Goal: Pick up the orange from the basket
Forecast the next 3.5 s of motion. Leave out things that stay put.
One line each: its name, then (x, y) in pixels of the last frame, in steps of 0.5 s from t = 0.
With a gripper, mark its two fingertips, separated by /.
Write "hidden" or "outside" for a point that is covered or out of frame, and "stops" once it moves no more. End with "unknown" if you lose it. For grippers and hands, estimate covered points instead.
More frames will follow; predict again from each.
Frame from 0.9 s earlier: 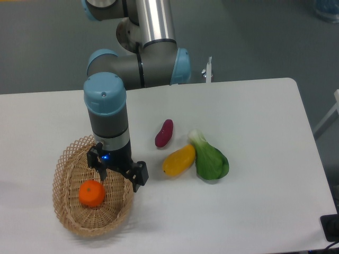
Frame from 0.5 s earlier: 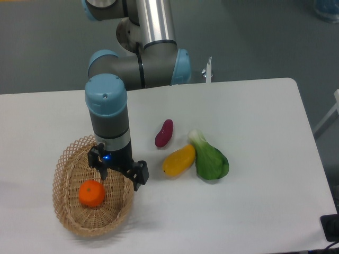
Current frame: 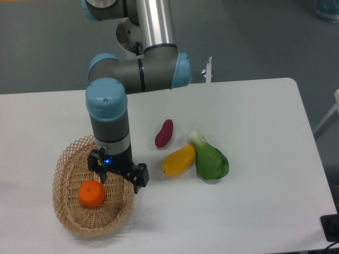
orange: (92, 194) (92, 194) (92, 194) (92, 194) (92, 194) (99, 192) (113, 190) (126, 187)
gripper: (136, 189)/(106, 180) (120, 193)/(90, 184) (105, 194)/(76, 187) (103, 196)/(74, 189) (103, 196)/(75, 189) (100, 196)/(77, 190) (97, 195)/(78, 191) (121, 189)/(100, 182)

